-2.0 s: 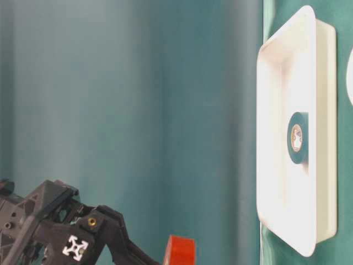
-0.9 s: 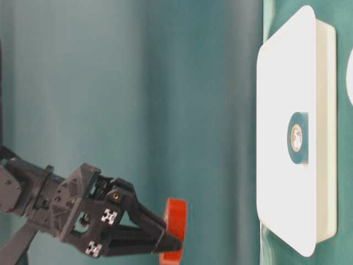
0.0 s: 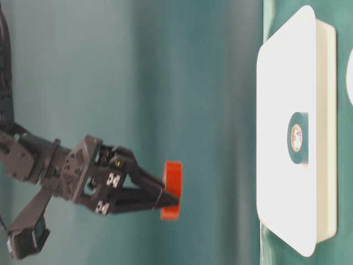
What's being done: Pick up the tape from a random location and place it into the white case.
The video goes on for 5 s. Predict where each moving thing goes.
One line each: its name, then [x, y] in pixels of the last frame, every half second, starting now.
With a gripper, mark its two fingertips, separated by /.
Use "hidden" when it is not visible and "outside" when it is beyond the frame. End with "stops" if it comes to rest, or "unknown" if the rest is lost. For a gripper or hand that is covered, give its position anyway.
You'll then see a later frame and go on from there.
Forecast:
red tape roll: [172, 190] [176, 131] [180, 84] [185, 85] [218, 86] [269, 81] [283, 80] [289, 79] [295, 77] [300, 75] [300, 75]
right gripper: [179, 202]/[177, 199] [183, 140]/[181, 138] [186, 91]/[184, 90] [192, 92]/[190, 91] [227, 93]/[225, 91] [283, 86]/[280, 85] [298, 86]/[295, 85] [302, 86]/[297, 85] [304, 86]/[297, 85] [304, 86]/[296, 85] [264, 85]/[259, 85]

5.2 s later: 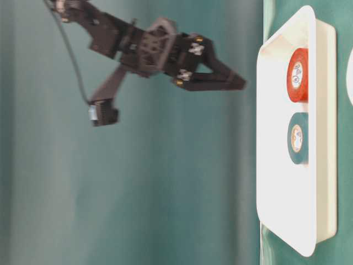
right gripper: [246, 84]/[242, 84] [183, 82]/[181, 83] [175, 79]/[173, 81] [174, 91]/[171, 95] [172, 92]/[167, 98] [163, 67]/[159, 68] [131, 20]/[132, 1] outside outside outside outside

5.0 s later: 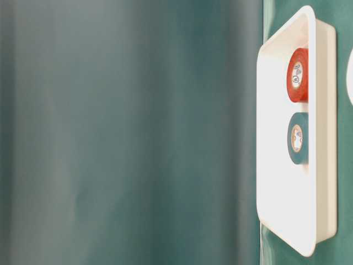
left gripper: outside outside [177, 184]/[182, 189] [186, 70]/[193, 76] [203, 23]/[209, 29] [242, 33]/[247, 40] [246, 42]/[249, 51] [244, 45]/[248, 54] [284, 51]/[284, 59] [332, 58]/[329, 65] [352, 65]/[352, 71]

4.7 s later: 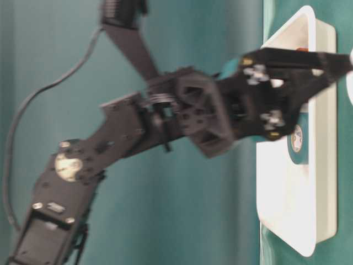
white tape roll: [351, 77] [351, 77] hidden hidden [352, 84] [291, 80] [220, 79] [151, 86] [125, 90] [129, 98] [141, 133]
left gripper: [351, 61]/[346, 67] [352, 66]/[352, 73] [352, 73]/[352, 78] [352, 79]/[352, 82] [352, 80]/[352, 83] [307, 72]/[305, 75] [238, 69]/[236, 72] [162, 76]/[163, 80] [133, 80]/[135, 85] [137, 88]/[138, 92] [147, 121]/[148, 125]

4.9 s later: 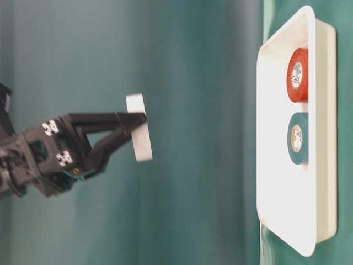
white tape roll: [139, 128] [146, 148] [169, 162] [194, 175] [213, 186] [213, 186] [222, 186] [263, 187] [277, 189] [291, 191] [301, 193]
left gripper: [146, 116]/[146, 120] [152, 137]/[153, 140] [178, 150]/[178, 154] [203, 164]/[204, 167] [224, 175]/[225, 178] [224, 175]/[225, 178] [234, 175]/[234, 178] [277, 176]/[276, 179] [288, 180]/[285, 182] [300, 183]/[295, 185] [298, 186]/[290, 187]

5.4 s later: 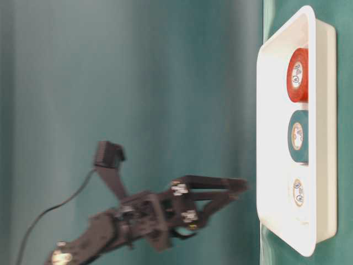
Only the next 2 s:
left gripper: [247, 184]/[242, 187] [172, 185]/[169, 191] [171, 184]/[170, 189] [176, 187]/[174, 184] [183, 197]/[175, 183]

